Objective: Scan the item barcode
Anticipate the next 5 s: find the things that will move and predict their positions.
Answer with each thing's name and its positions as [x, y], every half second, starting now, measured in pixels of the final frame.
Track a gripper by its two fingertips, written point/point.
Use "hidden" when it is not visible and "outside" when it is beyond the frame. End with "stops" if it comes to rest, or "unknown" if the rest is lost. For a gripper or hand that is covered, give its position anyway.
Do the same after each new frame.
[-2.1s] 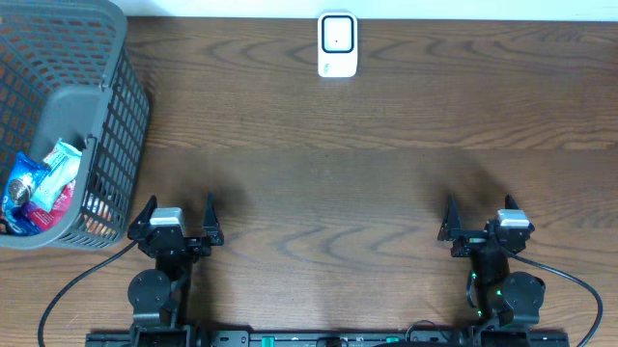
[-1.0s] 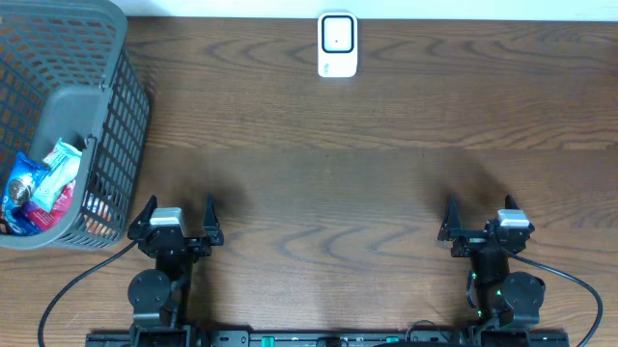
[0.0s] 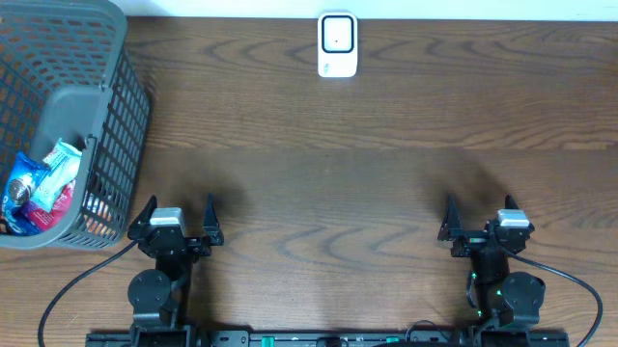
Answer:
left gripper: [154, 196]/[210, 194] [154, 196]/[210, 194] [154, 196]/[210, 194] [154, 196]/[210, 194] [154, 196]/[210, 194] [154, 196]/[210, 194] [154, 196]/[210, 194] [154, 196]/[210, 194] [157, 195]/[211, 193] [166, 190]/[216, 190] [164, 182]/[216, 187]

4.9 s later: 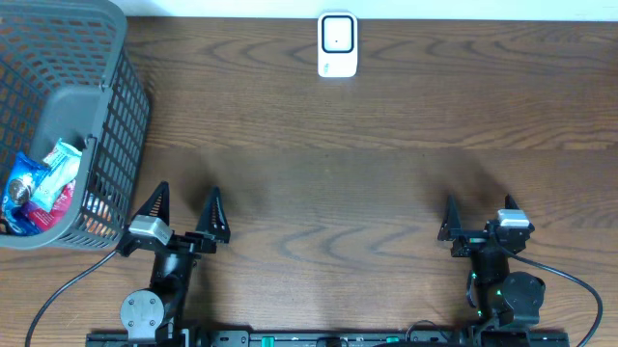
teal wipes packet: [56, 174] [56, 174] [56, 174] [56, 174] [56, 174] [56, 174] [57, 174] [59, 173] [61, 172] [90, 151] [107, 140]
left gripper: [164, 181]/[216, 187] [146, 161]/[204, 163] [92, 91]/[160, 99] [47, 61]/[107, 71] [45, 127]/[86, 117] [51, 160]/[83, 144] [57, 162]/[87, 148] [58, 158]/[87, 146] [60, 155]/[87, 143] [37, 139]/[70, 137] [37, 142]/[71, 140]

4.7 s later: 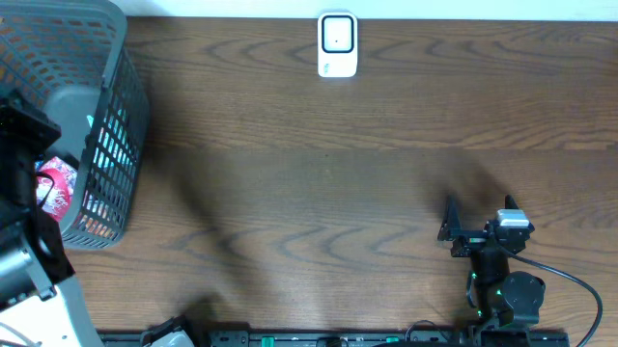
red and purple packet: [58, 190] [58, 190] [57, 193] [56, 196] hidden [77, 86] [222, 110] [357, 133] stops
blue Oreo pack: [21, 194] hidden hidden [19, 188] [31, 189] [50, 191] stops
orange and white packet: [99, 215] [99, 215] [99, 215] [99, 215] [101, 210] [105, 203] stops
left gripper: [24, 130]/[60, 133] [47, 152]/[81, 147] [61, 171]/[89, 162] [63, 174]/[84, 167] [50, 140]/[69, 130] [68, 100]/[85, 86] [216, 121]/[231, 111] [347, 140]/[361, 133] [245, 135]/[263, 125] [143, 130]/[164, 116] [49, 126]/[73, 109]

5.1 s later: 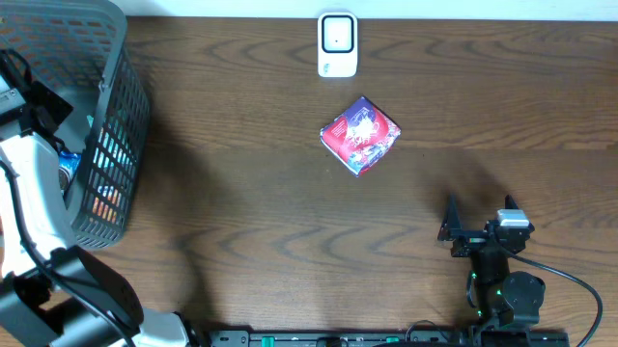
red and purple packet: [360, 136] [360, 136] [360, 136] [360, 136] [360, 136] [363, 136] [372, 136] [382, 136] [388, 136] stops
teal wipes packet: [107, 140] [107, 140] [105, 138] [79, 113] [102, 77] [218, 88] [274, 118] [329, 147] stops
left gripper: [50, 127]/[74, 110] [82, 140]/[100, 120] [88, 137]/[100, 125] [74, 121]/[83, 113] [102, 99]/[109, 88] [210, 106]/[214, 92] [271, 124]/[279, 115] [330, 141]/[342, 137] [318, 123]/[341, 118] [210, 110]/[232, 98] [118, 116]/[143, 100]

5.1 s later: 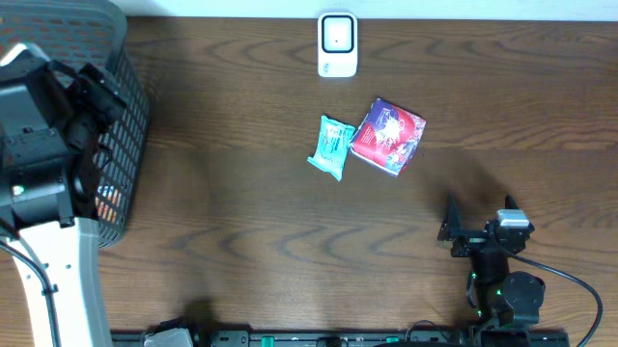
blue Oreo pack: hidden hidden hidden [50, 191] [50, 191] [50, 191] [50, 191] [48, 189] [10, 130] [111, 58] [258, 81]
left gripper: [101, 118]/[127, 101] [89, 119]/[116, 102] [74, 123]/[99, 104] [41, 140]/[64, 119] [39, 163]/[64, 141] [51, 180]/[74, 162] [54, 185]/[71, 176] [48, 183]/[66, 174] [5, 133]/[21, 120] [108, 75]/[124, 60] [247, 89]/[270, 87]

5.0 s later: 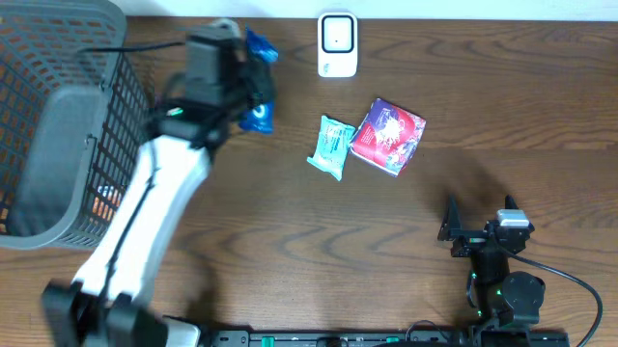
blue Oreo pack: [258, 81] [293, 143] [311, 131] [322, 122] stops
orange and white packet: [105, 203] [105, 203] [105, 203] [105, 203] [105, 203] [105, 203] [105, 203] [105, 203] [105, 203] [94, 185] [48, 99]
left gripper: [247, 89]/[270, 87] [287, 141]/[306, 141] [305, 129]/[325, 132] [306, 114]/[328, 115] [235, 117]/[259, 111] [93, 155]/[116, 141] [21, 184]/[42, 164] [53, 199]/[71, 178] [85, 206]/[95, 190] [76, 188]/[86, 173] [30, 119]/[43, 104]

